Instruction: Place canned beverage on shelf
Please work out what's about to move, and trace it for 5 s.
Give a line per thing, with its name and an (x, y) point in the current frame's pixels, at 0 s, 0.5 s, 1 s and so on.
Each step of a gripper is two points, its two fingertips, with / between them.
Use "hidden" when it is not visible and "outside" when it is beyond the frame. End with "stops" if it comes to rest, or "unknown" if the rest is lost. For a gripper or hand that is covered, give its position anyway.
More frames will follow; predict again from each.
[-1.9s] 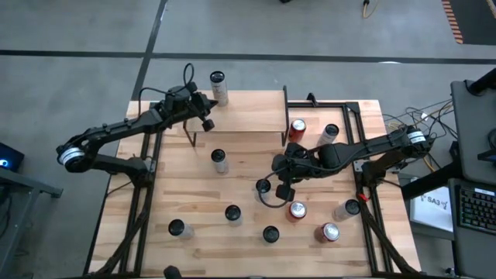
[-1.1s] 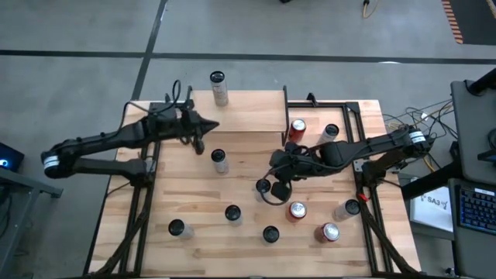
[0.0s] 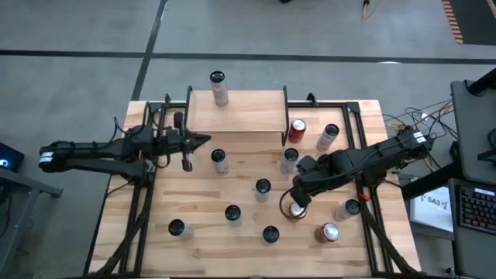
silver can with black lid: (289, 160) (289, 160) (289, 160) (289, 160) (289, 160) (289, 160) (289, 160) (288, 159) (284, 155) (280, 152) (268, 143)
robot's left gripper: (211, 137)/(211, 137) (218, 132)/(218, 132) (224, 124)/(224, 124) (226, 124)/(226, 124) (226, 123)/(226, 123) (226, 123)/(226, 123) (226, 125)/(226, 125) stops
robot's right gripper: (309, 187)/(309, 187) (305, 181)/(309, 178) (296, 170)/(310, 161) (287, 155)/(302, 145) (285, 152)/(300, 141) (284, 154)/(298, 142) (282, 156)/(296, 144) (282, 164)/(295, 152) (286, 163)/(294, 154) (287, 161)/(296, 151) (267, 145)/(274, 133)

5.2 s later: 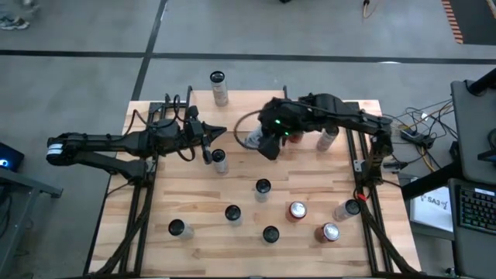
silver can with black lid: (258, 136) (266, 120) (268, 111) (266, 110) (263, 108) stops
robot's left gripper: (226, 129)/(226, 129) (226, 129)/(226, 129) (226, 129)/(226, 129) (226, 130)/(226, 130) (226, 130)/(226, 130) (226, 130)/(226, 130) (227, 131)/(227, 131) (234, 129)/(234, 129) (250, 107)/(250, 107) (258, 96)/(258, 96) (257, 95)/(257, 95)
robot's right gripper: (259, 138)/(266, 125) (268, 121)/(274, 109) (270, 112)/(276, 100) (266, 112)/(272, 101) (262, 111)/(269, 97) (264, 108)/(272, 95) (269, 104)/(276, 93) (267, 102)/(267, 102) stops

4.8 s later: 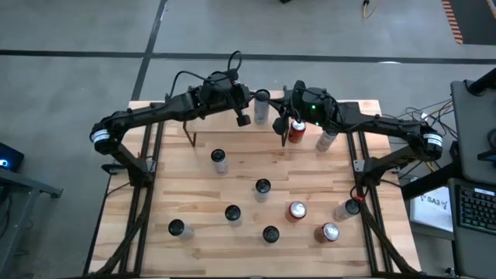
silver can with black lid: (262, 107) (258, 107) (257, 106) (256, 106) (256, 102) (257, 96) (257, 90) stops
robot's left gripper: (257, 95)/(257, 95) (258, 99)/(258, 99) (254, 101)/(254, 101) (243, 118)/(243, 118) (226, 121)/(226, 121) (225, 121)/(225, 121) (226, 122)/(226, 122) (226, 124)/(226, 124) (231, 148)/(231, 148) (232, 153)/(232, 153) (231, 153)/(231, 153)
robot's right gripper: (268, 101)/(268, 101) (270, 96)/(270, 95) (265, 111)/(265, 111) (252, 116)/(252, 115) (252, 107)/(252, 107) (255, 101)/(255, 101) (255, 96)/(255, 96) (256, 99)/(256, 99) (260, 141)/(261, 141) (262, 170)/(263, 163) (265, 182)/(265, 159)

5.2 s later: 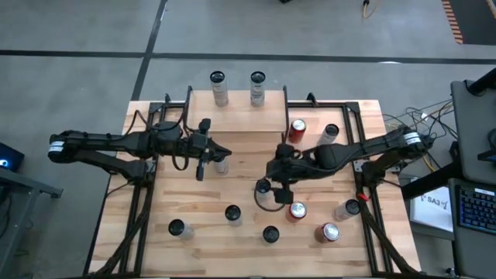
silver can with black lid: (263, 191) (262, 190) (260, 183) (259, 171) (259, 144) (265, 115) (268, 107) stops
robot's left gripper: (231, 153)/(231, 153) (231, 153)/(231, 153) (231, 153)/(231, 153) (231, 153)/(231, 153) (227, 146)/(227, 146) (232, 146)/(232, 146) (232, 140)/(232, 140) stops
robot's right gripper: (268, 187)/(269, 165) (266, 197)/(267, 177) (261, 196)/(262, 178) (260, 184)/(260, 171) (259, 144)/(260, 130) (268, 112)/(270, 100) (269, 107)/(271, 95) (268, 108)/(271, 92) (270, 104)/(272, 89) (276, 96)/(280, 80) (278, 87)/(279, 84)

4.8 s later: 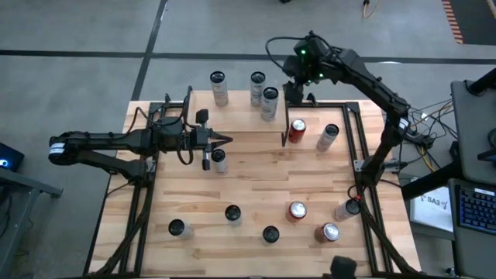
silver can with black lid: (269, 104) (268, 105) (265, 105) (265, 105) (260, 105) stops
robot's left gripper: (232, 139)/(232, 139) (232, 139)/(232, 139) (233, 138)/(233, 138) (233, 138)/(233, 138) (233, 138)/(233, 138) (232, 139)/(232, 139) (233, 151)/(233, 151) (223, 168)/(223, 168) (214, 152)/(216, 163) (218, 149)/(222, 166) (221, 155)/(226, 170)
robot's right gripper: (283, 86)/(286, 77) (271, 90)/(271, 90) (271, 84)/(271, 84) (278, 98)/(279, 98) (268, 101)/(268, 101) (272, 97)/(272, 97) (272, 126)/(272, 125) (262, 168)/(262, 167) (257, 174)/(257, 173) stops

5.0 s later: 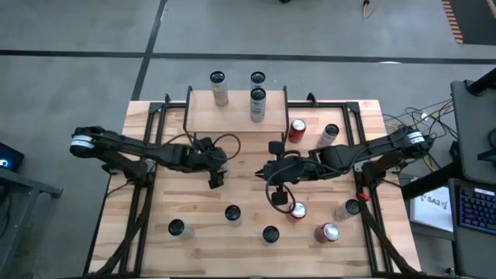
silver can with black lid: (221, 162) (219, 162) (222, 169) (223, 188) (226, 187) (226, 187) (226, 184) (227, 181) (231, 172) (239, 157) (246, 142)
robot's left gripper: (221, 155)/(226, 170) (221, 159)/(224, 170) (225, 163)/(227, 177) (224, 179)/(224, 194) (225, 178)/(225, 194) (225, 179)/(225, 194) (225, 176)/(225, 191) (227, 170)/(228, 186) (230, 167)/(230, 183) (228, 158)/(228, 180) (220, 144)/(224, 166)
robot's right gripper: (255, 174)/(255, 174) (254, 170)/(254, 170) (248, 176)/(248, 176) (244, 177)/(244, 177) (241, 154)/(241, 154) (244, 164)/(244, 164) (245, 177)/(245, 172) (242, 187)/(240, 167) (234, 188)/(231, 169) (240, 172)/(239, 158) (244, 152)/(247, 138)

